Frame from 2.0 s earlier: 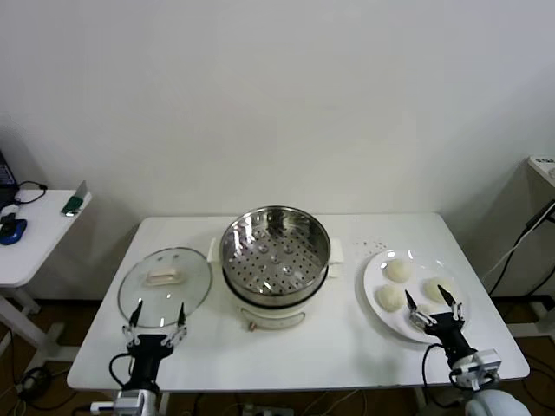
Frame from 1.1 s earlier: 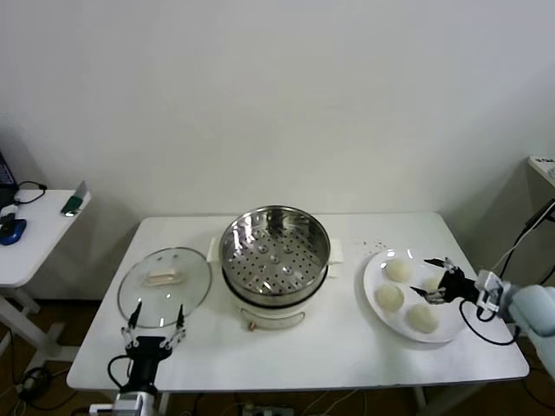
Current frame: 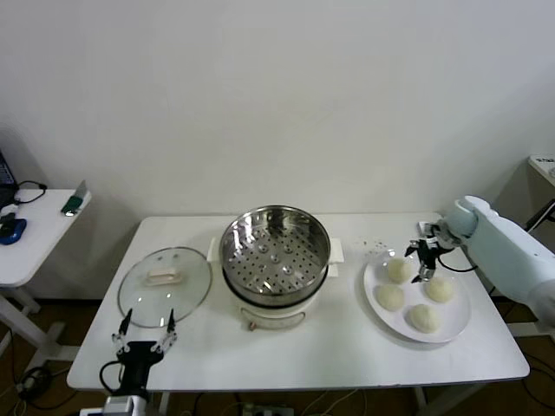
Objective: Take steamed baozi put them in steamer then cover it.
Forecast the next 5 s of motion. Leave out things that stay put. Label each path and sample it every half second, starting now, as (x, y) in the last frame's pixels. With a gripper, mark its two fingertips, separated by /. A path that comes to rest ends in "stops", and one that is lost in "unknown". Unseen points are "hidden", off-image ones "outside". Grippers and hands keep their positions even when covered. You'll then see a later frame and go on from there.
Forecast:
white baozi: (398, 270) (397, 270) (397, 270) (398, 268) (394, 244) (352, 206) (301, 207) (278, 228) (274, 236) stops
robot's left gripper: (131, 308)/(171, 308) (129, 310)/(169, 309) (129, 311)/(169, 310) (126, 315)/(166, 314) (124, 319)/(165, 317) (122, 323)/(163, 321) (122, 322)/(163, 321) (119, 322)/(160, 320) stops
robot's right gripper: (407, 257)/(413, 283) (398, 259)/(405, 285) (399, 261)/(407, 284) (400, 260)/(407, 281) (390, 232)/(402, 253) (335, 192)/(357, 208) (280, 208)/(307, 212) (263, 231)/(290, 230) (262, 238)/(291, 236) (264, 217)/(295, 218) (325, 198)/(348, 222)

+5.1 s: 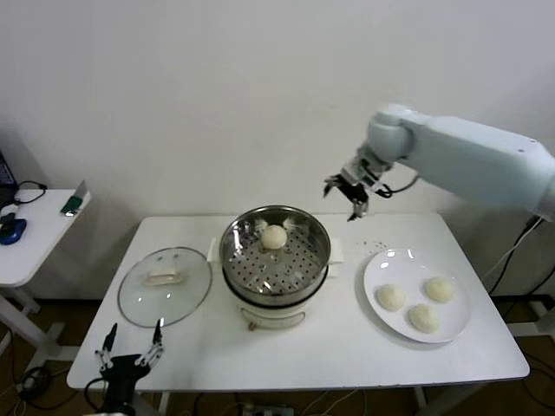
white baozi: (390, 296) (390, 296) (390, 296) (390, 296) (392, 290) (374, 265) (326, 227) (282, 217) (258, 245) (254, 260) (253, 262)
robot's left gripper: (115, 323)/(157, 319) (116, 320)/(158, 317) (117, 323)/(159, 319) (116, 324)/(158, 320) (116, 323)/(158, 319) (120, 321)/(162, 318) (127, 314)/(169, 312) (128, 309)/(170, 309) stops
robot's right gripper: (342, 204)/(361, 231) (385, 257)/(395, 286) (393, 280)/(400, 309) (390, 285)/(397, 313) (392, 285)/(398, 309) (388, 237)/(393, 261) (332, 192)/(336, 217) (274, 211)/(279, 236) (256, 241)/(261, 265) (255, 249)/(261, 276) (283, 225)/(291, 253)

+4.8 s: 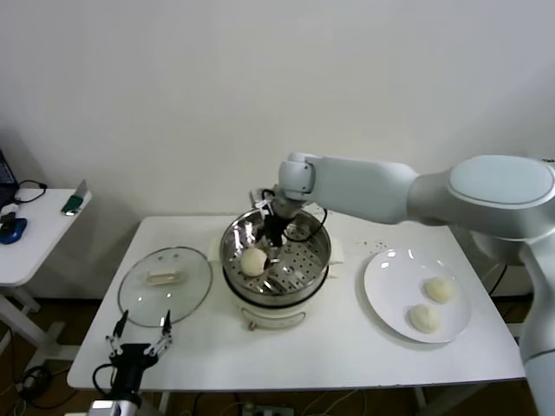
white baozi: (424, 317) (424, 317) (424, 317) (424, 317) (423, 317) (422, 314) (416, 290) (363, 226) (303, 237) (294, 253) (286, 269)
robot's left gripper: (126, 310)/(167, 310) (129, 309)/(169, 308) (127, 319)/(167, 317) (126, 324)/(167, 322) (125, 327)/(166, 325) (124, 326)/(165, 324) (124, 327)/(165, 324) (122, 333)/(163, 330) (115, 339)/(156, 336) (116, 344)/(157, 341) (118, 345)/(159, 341)
robot's right gripper: (264, 238)/(272, 266) (323, 221)/(332, 250) (397, 266)/(409, 297) (429, 299)/(441, 331) (423, 304)/(434, 334) (421, 307)/(431, 333) (406, 277)/(423, 300) (345, 222)/(373, 233) (287, 244)/(318, 244) (269, 284)/(299, 280) (265, 286)/(299, 281)

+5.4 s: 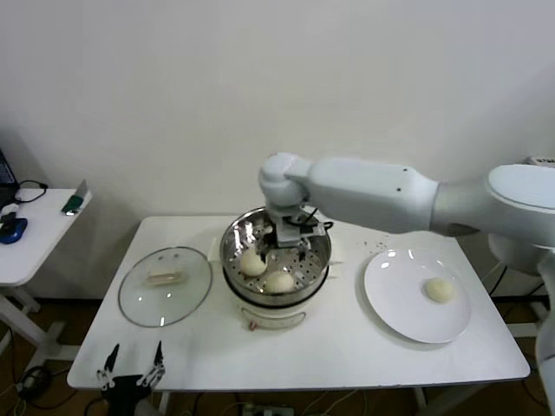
white baozi: (439, 289) (439, 289) (439, 289) (438, 289) (438, 289) (437, 285) (435, 276) (391, 224) (322, 200) (306, 216) (305, 239)
robot's left gripper: (117, 344)/(159, 340) (119, 339)/(160, 337) (118, 342)/(160, 340) (117, 347)/(158, 346) (117, 350)/(159, 349) (117, 353)/(159, 351) (117, 354)/(159, 352) (133, 347)/(174, 347) (144, 344)/(184, 344) (141, 344)/(181, 345) (139, 345)/(178, 345)
robot's right gripper: (270, 260)/(305, 260) (329, 218)/(355, 240) (403, 240)/(420, 268) (441, 270)/(456, 299) (439, 274)/(451, 302) (435, 279)/(446, 305) (435, 272)/(444, 295) (389, 213)/(394, 236) (317, 187)/(320, 210) (302, 218)/(306, 241) (304, 242)/(309, 264)

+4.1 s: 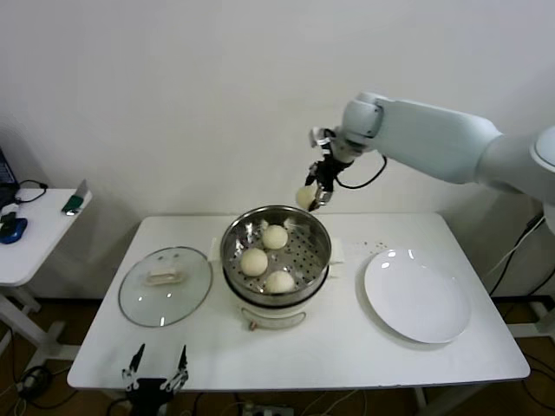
white baozi: (308, 197) (306, 220) (304, 244) (304, 253) stops
robot's left gripper: (143, 343)/(183, 344) (140, 344)/(180, 345) (139, 345)/(178, 345) (139, 346)/(179, 347) (139, 345)/(179, 346) (133, 332)/(175, 333) (127, 315)/(169, 318) (122, 294)/(160, 307) (151, 279)/(165, 300) (162, 267)/(167, 288) (158, 256)/(162, 276)
robot's right gripper: (308, 190)/(311, 213) (302, 225)/(307, 248) (304, 242)/(309, 265) (304, 236)/(309, 263) (297, 213)/(300, 241) (305, 188)/(295, 218) (350, 183)/(328, 206) (386, 211)/(358, 226) (416, 240)/(386, 248) (422, 255)/(391, 261) (415, 258)/(384, 265)

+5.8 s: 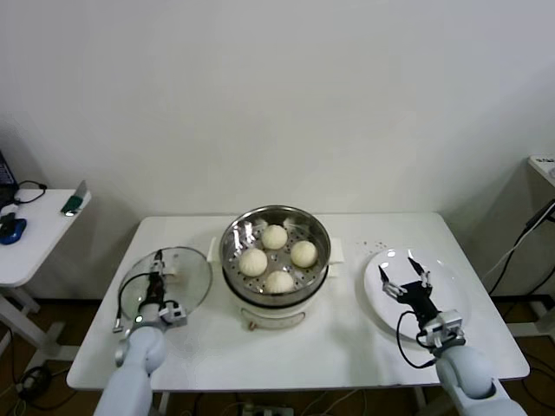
glass lid with white handle: (165, 287) (159, 284) (136, 277) (119, 266) (159, 240) (224, 243) (272, 241) (277, 245) (275, 248) stops
robot's left gripper: (159, 249)/(162, 263) (157, 254)/(158, 256) (135, 247)/(136, 249) (117, 232)/(118, 235) (155, 203)/(156, 206) (224, 204)/(224, 206) (269, 205)/(270, 207) (277, 206)/(277, 208) (275, 209)/(275, 212) (273, 212)/(273, 214) (273, 214)/(273, 216)

